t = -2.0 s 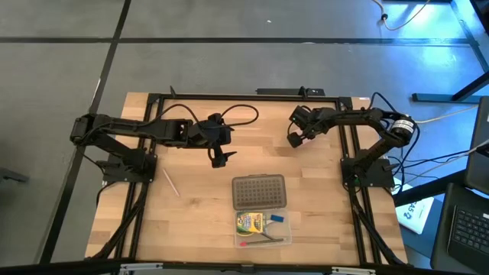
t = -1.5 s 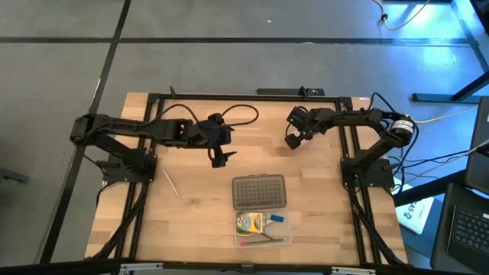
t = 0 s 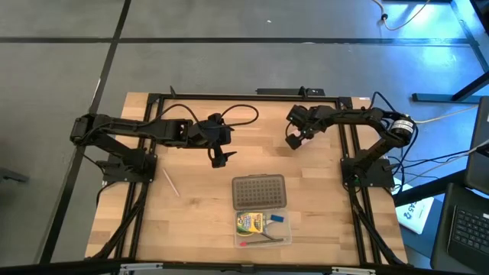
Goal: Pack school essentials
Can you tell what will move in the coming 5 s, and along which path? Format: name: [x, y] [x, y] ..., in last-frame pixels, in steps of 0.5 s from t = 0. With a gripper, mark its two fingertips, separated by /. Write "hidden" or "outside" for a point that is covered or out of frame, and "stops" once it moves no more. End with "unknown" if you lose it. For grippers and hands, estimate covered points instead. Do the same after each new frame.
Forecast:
robot's left gripper: [234, 131]/[236, 151] [234, 131]/[236, 151] [234, 131]/[236, 151] [234, 131]/[236, 152] [234, 131]/[236, 151] [234, 131]/[236, 151] [234, 131]/[236, 152] [234, 131]/[236, 151] [234, 131]/[236, 152] [234, 131]/[236, 151] [230, 142]/[230, 164]
robot's right gripper: [295, 142]/[307, 133] [293, 144]/[307, 135] [294, 141]/[308, 131] [295, 141]/[309, 132] [295, 141]/[309, 132] [294, 141]/[308, 133] [294, 141]/[307, 133] [294, 141]/[306, 135] [291, 144]/[303, 136] [284, 149]/[294, 138] [279, 185]/[287, 170]

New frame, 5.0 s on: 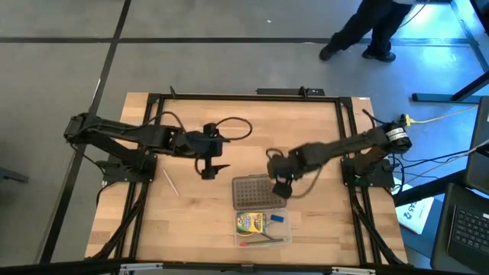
robot's left gripper: [230, 142]/[230, 164] [226, 165]/[221, 188] [225, 175]/[218, 199] stops
robot's right gripper: [279, 185]/[287, 170] [277, 218]/[281, 200] [273, 233]/[274, 214] [275, 233]/[276, 215] [276, 234]/[277, 216] [276, 234]/[277, 216] [276, 234]/[277, 216] [276, 234]/[276, 215] [275, 235]/[275, 214] [269, 239]/[269, 216] [265, 213]/[267, 190]

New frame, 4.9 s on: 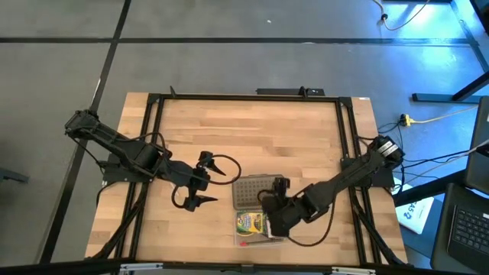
robot's left gripper: [225, 176]/[218, 199] [225, 176]/[218, 199] [194, 170]/[200, 189] [184, 166]/[191, 185] [188, 165]/[193, 184] [188, 164]/[194, 183] [184, 172]/[185, 187] [182, 186]/[178, 201] [174, 187]/[170, 200] [176, 185]/[172, 198] [178, 186]/[173, 197]
robot's right gripper: [266, 217]/[267, 194] [262, 199]/[264, 176] [260, 192]/[262, 169] stops

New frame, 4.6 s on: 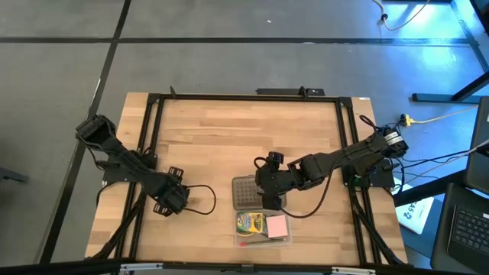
robot's left gripper: [177, 185]/[172, 198] [178, 186]/[173, 196] [178, 186]/[175, 194] [178, 190]/[177, 193] [181, 191]/[180, 193] [198, 194]/[198, 196] [229, 202]/[228, 204] [240, 209]/[240, 211] stops
robot's right gripper: [257, 192]/[260, 170] [257, 192]/[260, 170] [257, 192]/[260, 170] [257, 192]/[260, 170] [257, 190]/[261, 167] [265, 185]/[268, 162] [270, 183]/[273, 160] [281, 183]/[284, 161] [288, 216]/[288, 195] [293, 233]/[295, 215] [288, 234]/[288, 217]

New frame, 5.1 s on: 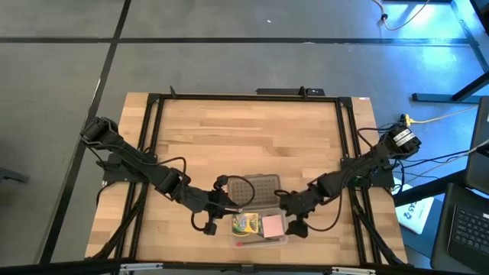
pink sticky note pad: [273, 226] [271, 224] [269, 222] [269, 222] [269, 222] [269, 222] [269, 222] [269, 222] [269, 217] [269, 208] [269, 198]
white pen: [227, 209] [232, 219] [238, 227] [245, 230] [246, 231] [250, 235] [254, 238] [254, 238] [255, 233] [256, 224] [255, 213]
clear plastic pencil box: [257, 211] [254, 210] [252, 209] [252, 209] [252, 209] [252, 209] [252, 209] [252, 209] [253, 205] [253, 197] [252, 187]
yellow crayon box: [245, 223] [244, 222] [242, 222] [242, 222] [242, 222] [242, 222] [242, 222] [242, 222] [243, 218] [243, 210] [243, 199]
pencil with red eraser cap: [258, 242] [257, 241] [256, 241] [256, 241] [256, 241] [256, 241] [256, 241] [256, 241] [257, 236] [258, 227] [256, 216]
robot's left gripper: [240, 210]/[240, 212] [244, 214]/[244, 217] [248, 223]/[248, 226] [250, 230]/[250, 232] [250, 228]/[250, 231] [251, 224]/[251, 229] [242, 205]/[242, 211] [235, 191]/[235, 196] [230, 185]/[231, 189] [229, 175]/[230, 179] [230, 161]/[230, 165]
robot's right gripper: [286, 234]/[286, 217] [281, 227]/[280, 210] [290, 223]/[288, 203] [291, 220]/[288, 199] [290, 220]/[288, 199] [291, 219]/[288, 199] [281, 209]/[278, 188] [267, 201]/[264, 182] [262, 193]/[260, 175] [260, 180]/[260, 163] [259, 172]/[260, 156]

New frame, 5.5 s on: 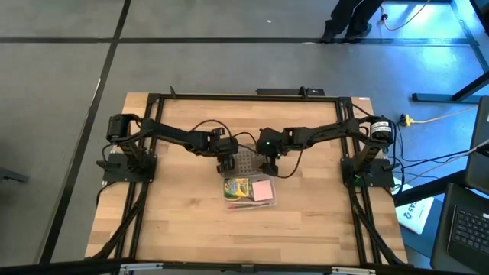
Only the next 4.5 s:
pink sticky note pad: [262, 190] [261, 188] [261, 188] [261, 188] [261, 188] [261, 188] [259, 190] [258, 193] [256, 195] [256, 199]
pencil with red eraser cap: [248, 205] [247, 202] [247, 202] [247, 202] [247, 202] [247, 202] [244, 204] [243, 206] [240, 209] [239, 212]
robot's left gripper: [229, 149]/[230, 153] [230, 144]/[231, 148] [216, 157]/[218, 161] [214, 168]/[217, 171] [207, 154]/[210, 157] [216, 148]/[219, 151] [217, 148]/[220, 151] stops
robot's right gripper: [259, 168]/[261, 152] [261, 163]/[262, 146] [272, 154]/[277, 136] [278, 150]/[284, 134] [274, 149]/[280, 134] [269, 150]/[275, 135] [267, 153]/[271, 137] [267, 153]/[270, 137] [266, 157]/[267, 141] [266, 158]/[266, 142]

